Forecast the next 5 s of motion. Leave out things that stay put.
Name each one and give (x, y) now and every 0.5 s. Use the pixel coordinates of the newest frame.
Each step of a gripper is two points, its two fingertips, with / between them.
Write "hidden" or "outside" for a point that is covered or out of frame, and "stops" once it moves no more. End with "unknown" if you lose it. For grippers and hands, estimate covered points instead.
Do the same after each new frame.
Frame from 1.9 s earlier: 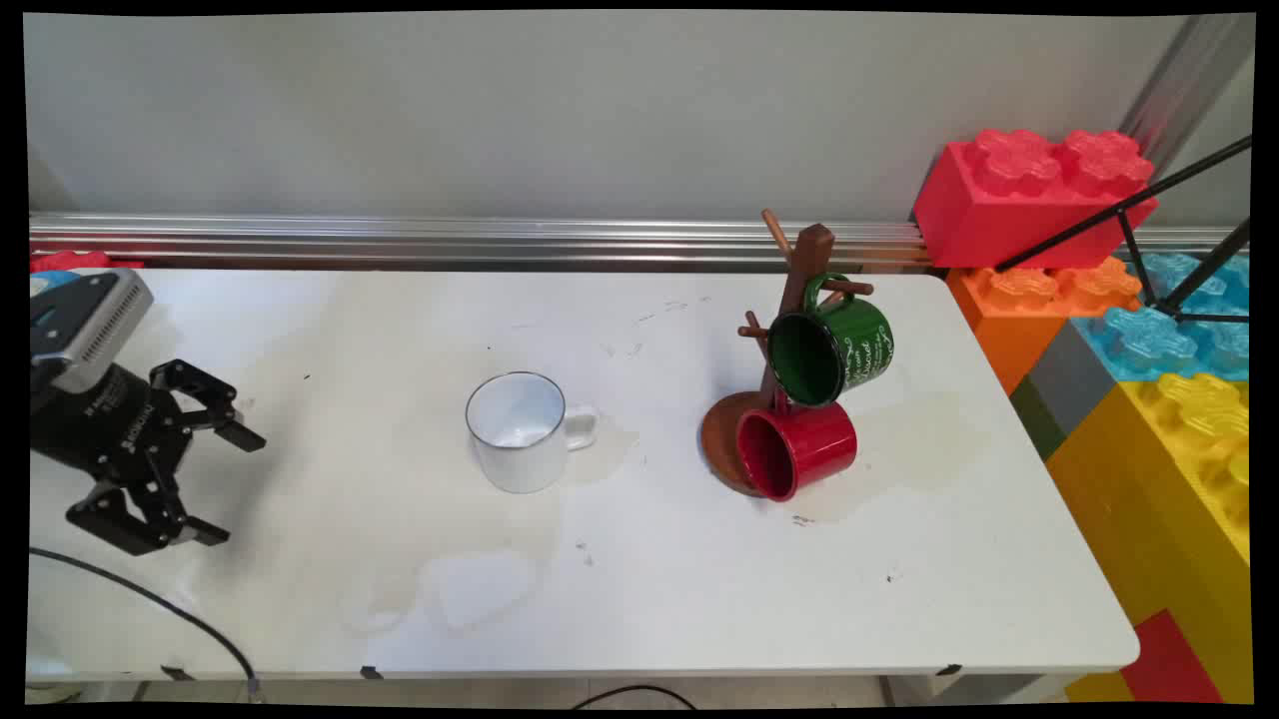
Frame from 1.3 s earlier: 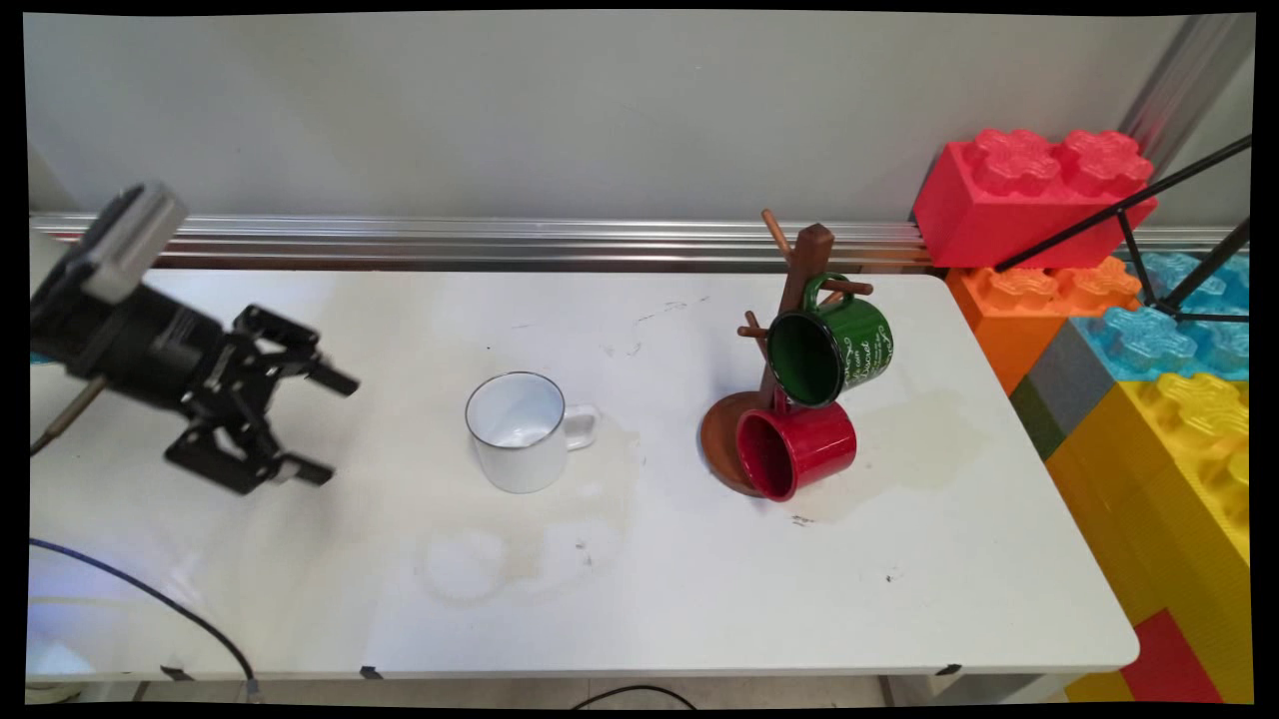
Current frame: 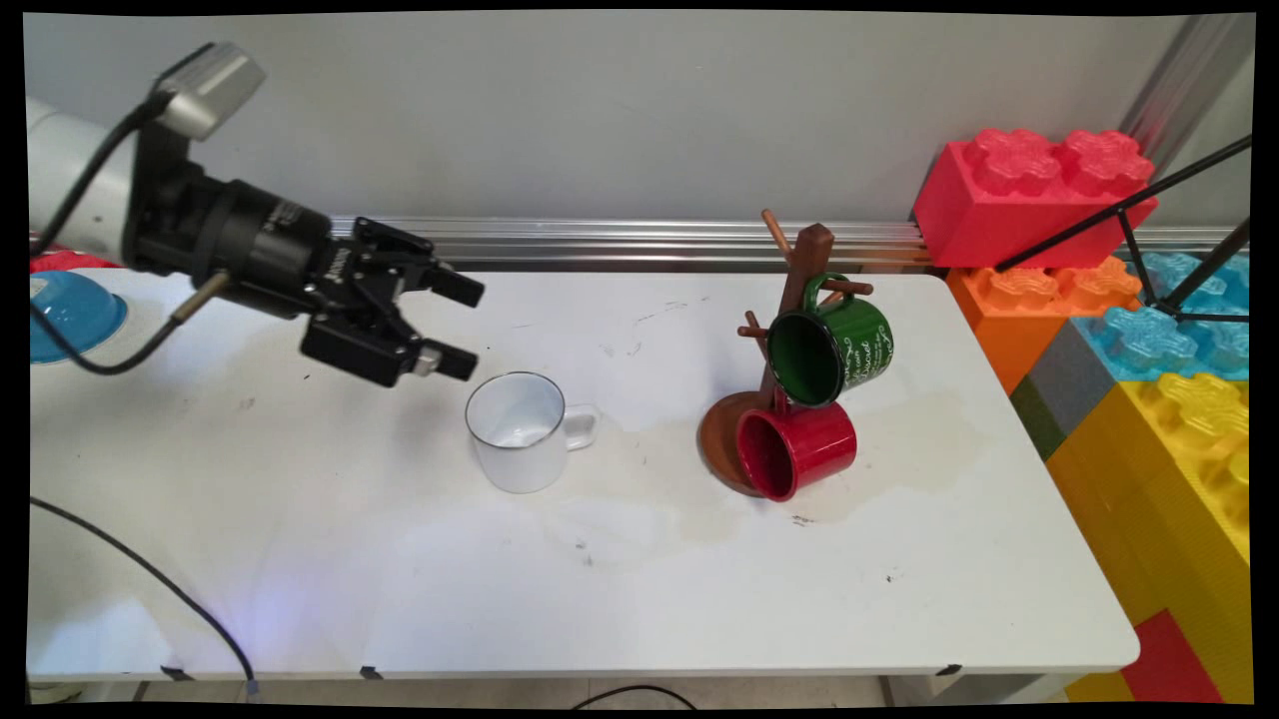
robot gripper: (474, 367)/(480, 296) (552, 360)/(536, 298) (649, 364)/(610, 306) (718, 382)/(672, 333) (787, 401)/(735, 359) (823, 399)/(766, 359) (859, 396)/(797, 358) (891, 392)/(824, 357) (910, 385)/(836, 355) (919, 378)/(842, 351) (914, 373)/(854, 352)

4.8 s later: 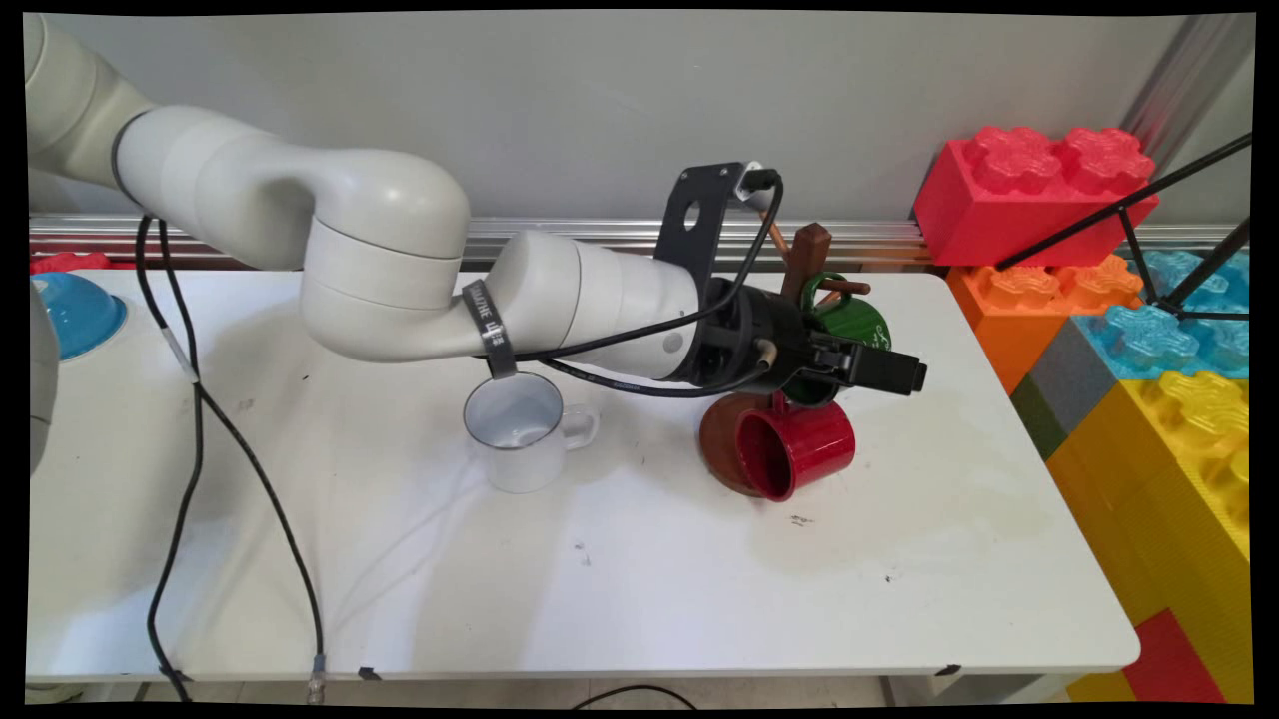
green mug with white lettering: (829, 347) (831, 349) (855, 344) (873, 345) (888, 353) (911, 386) (903, 401) (835, 399) (731, 379) (691, 377) (654, 383)
robot gripper: (923, 375)/(847, 350) (901, 370)/(864, 355) (891, 372)/(872, 362) (894, 375)/(882, 367) (908, 379)/(896, 371) (939, 397)/(927, 388) (932, 409)/(921, 399) (853, 410)/(847, 400) (746, 397)/(742, 387) (702, 395)/(700, 385) (660, 401)/(659, 391)

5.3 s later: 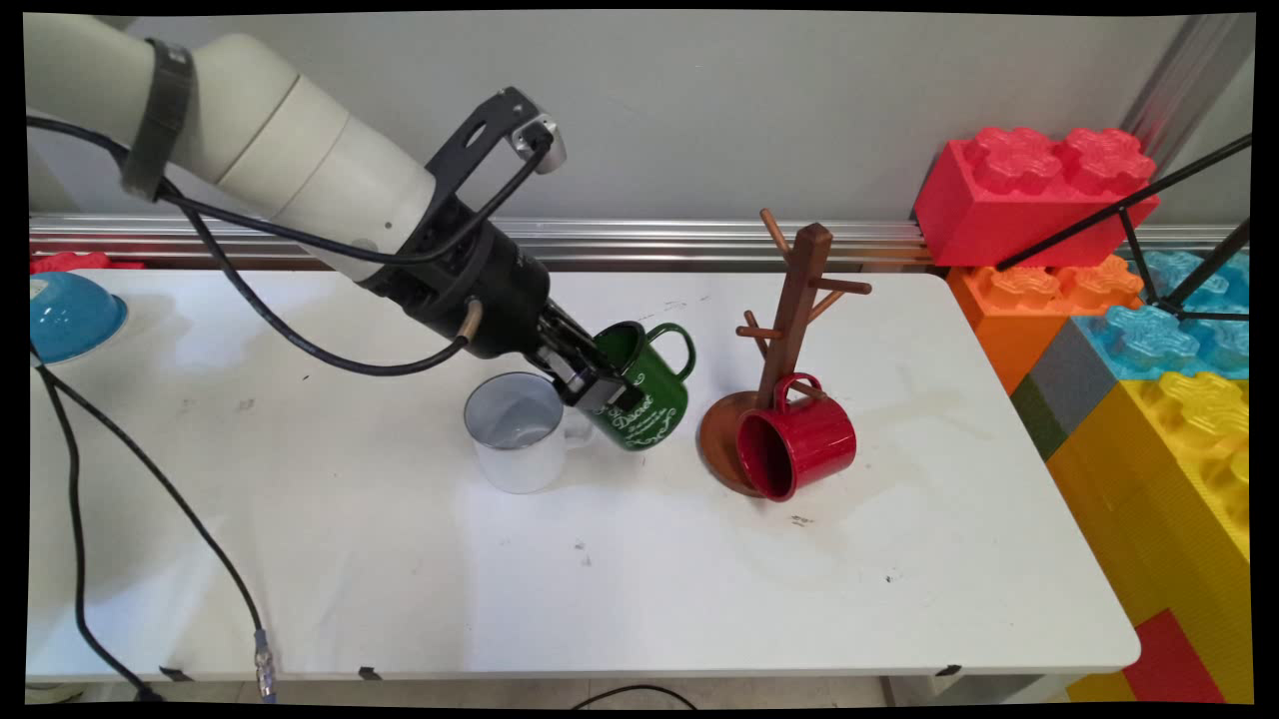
green mug with white lettering: (633, 385) (619, 403) (618, 419) (611, 444) (605, 467) (601, 492) (598, 507) (593, 514) (589, 519) stops
robot gripper: (637, 403)/(637, 393) (617, 425)/(619, 415) (610, 447)/(611, 437) (603, 479)/(605, 467) (598, 507)/(600, 495) (598, 534)/(598, 522) (600, 549)/(598, 537) (597, 556)/(595, 544) (596, 559)/(594, 547) (590, 561)/(587, 546) (594, 585)/(576, 521)

